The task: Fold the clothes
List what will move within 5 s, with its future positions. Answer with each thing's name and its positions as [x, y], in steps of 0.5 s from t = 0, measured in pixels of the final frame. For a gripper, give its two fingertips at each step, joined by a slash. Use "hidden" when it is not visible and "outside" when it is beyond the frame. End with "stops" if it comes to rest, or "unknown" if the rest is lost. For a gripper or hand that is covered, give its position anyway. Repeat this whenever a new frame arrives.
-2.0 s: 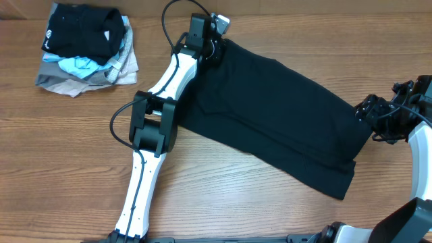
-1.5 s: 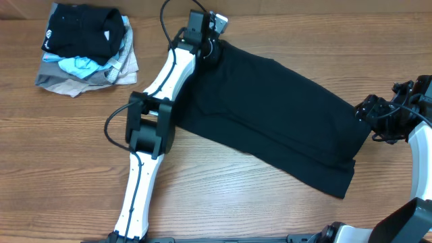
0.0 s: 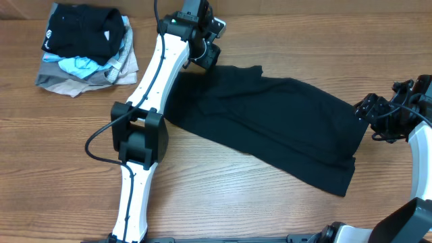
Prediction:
black t-shirt: [271, 124] [271, 124] [271, 124] [271, 124] [271, 125] [271, 125] [271, 125] [271, 124] [270, 123] [258, 103] [258, 101]
robot's left gripper: [203, 56]/[215, 62] [190, 80]/[204, 82] [210, 81]/[210, 81] [224, 106]/[225, 106] [216, 81]/[232, 94] [196, 60]/[217, 67] [215, 69]/[233, 75] [222, 73]/[228, 75] [227, 54]/[227, 54] [227, 7]/[227, 7] [226, 14]/[226, 14]
robot's right gripper: [352, 109]/[372, 124] [352, 109]/[372, 124] [352, 109]/[372, 124] [353, 108]/[372, 123] [353, 107]/[373, 123] [353, 107]/[373, 123] [353, 107]/[373, 123] [353, 107]/[373, 122] [353, 107]/[373, 122] [358, 93]/[379, 107] [335, 94]/[354, 101]

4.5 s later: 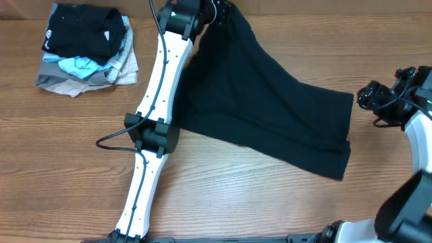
black t-shirt: [258, 103] [258, 101] [262, 100] [264, 98] [261, 102] [255, 111] [252, 112] [249, 112] [246, 112] [264, 114] [262, 114]
robot's left gripper: [227, 7]/[227, 7] [226, 14]/[226, 14] [222, 19]/[222, 19] [215, 10]/[216, 10] [200, 42]/[200, 42] [193, 61]/[193, 61] [182, 79]/[201, 87] [170, 65]/[198, 72] [159, 53]/[189, 58] [153, 52]/[184, 58] [153, 52]/[183, 58]
robot's right gripper: [358, 93]/[379, 107] [335, 94]/[354, 101] [349, 93]/[349, 94] [365, 71]/[365, 71] [360, 96]/[360, 96] [356, 115]/[356, 115] [348, 114]/[362, 123] [334, 126]/[355, 140] [342, 129]/[342, 130] [374, 122]/[375, 123] [319, 103]/[320, 103]

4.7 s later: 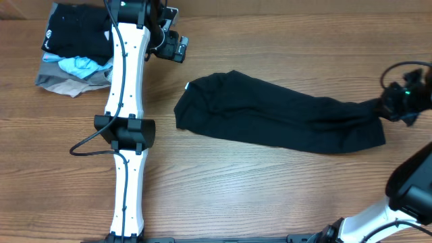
black t-shirt: [275, 115] [254, 113] [252, 112] [250, 112] stops
robot's left gripper: [153, 52]/[183, 58] [153, 51]/[184, 57] [154, 48]/[184, 54] stops
robot's right gripper: [371, 111]/[371, 111] [291, 107]/[291, 107] [263, 106]/[286, 109] [288, 111]/[310, 109] [286, 125]/[286, 125] [247, 137]/[266, 131] [259, 103]/[273, 102] [261, 105]/[268, 104] [270, 103]/[270, 103] [274, 71]/[274, 71] [259, 82]/[260, 82]

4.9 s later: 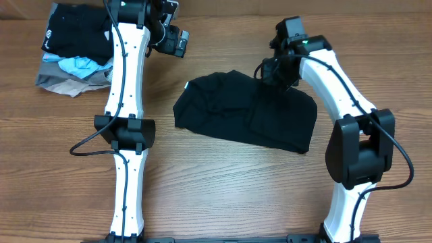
black t-shirt: [246, 111] [246, 111] [246, 111] [247, 111] [252, 112] [243, 108] [219, 96] [235, 103] [250, 109] [256, 110] [258, 108]
robot's left gripper: [154, 45]/[184, 51] [157, 48]/[186, 54] [183, 77]/[203, 86] [191, 89]/[207, 97] [212, 101]/[219, 100] [201, 98]/[201, 98] [187, 75]/[187, 75] [231, 82]/[231, 82] [257, 95]/[258, 95] [277, 95]/[301, 106] [244, 45]/[271, 51]
robot's right gripper: [265, 83]/[265, 83] [249, 78]/[278, 82] [275, 78]/[304, 85] [275, 79]/[304, 85] [275, 79]/[304, 85] [286, 87]/[286, 87] [266, 110]/[266, 110] [264, 117]/[264, 117] [289, 81]/[289, 81] [350, 53]/[350, 53] [344, 65]/[348, 69]

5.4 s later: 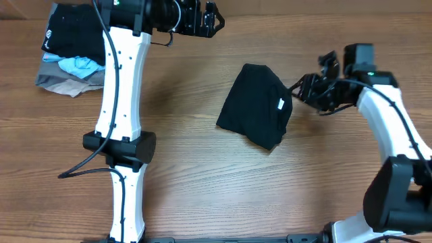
black t-shirt: [257, 105] [261, 105] [269, 103] [269, 103] [268, 103] [267, 99] [227, 76] [166, 48] [75, 23] [40, 20] [46, 20]
robot's left gripper: [193, 22]/[223, 23] [199, 27]/[232, 32] [198, 41]/[230, 49] [272, 71]/[298, 94] [284, 102]/[302, 125] [285, 110]/[287, 115] [220, 82]/[221, 84] [179, 20]/[181, 22] outside/[64, 1] outside outside
robot's right gripper: [288, 93]/[299, 99] [283, 98]/[284, 98] [295, 95]/[315, 106] [361, 84]/[379, 108] [361, 84]/[380, 108] [361, 86]/[380, 110] [361, 86]/[381, 110] [362, 85]/[381, 109] [345, 82]/[366, 104] [329, 80]/[351, 100] [329, 80]/[351, 99]

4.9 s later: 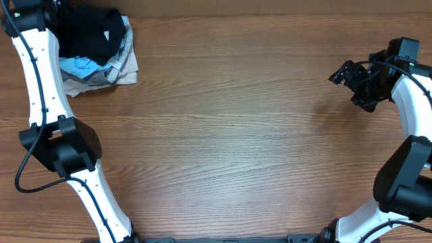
black t-shirt: [46, 20] [49, 20] [64, 29] [67, 31] stops
robot's left gripper: outside [51, 7]/[53, 8] [108, 10]/[135, 29] [125, 5]/[153, 11] [149, 9]/[177, 12] stops
robot's right gripper: [329, 80]/[351, 99] [329, 80]/[351, 99] [329, 80]/[351, 99] [340, 61]/[369, 75] [345, 48]/[384, 55] [347, 57]/[388, 64] [348, 36]/[391, 40] [323, 48]/[367, 40] [313, 124]/[351, 118] [308, 137]/[346, 129] [304, 141]/[340, 134]

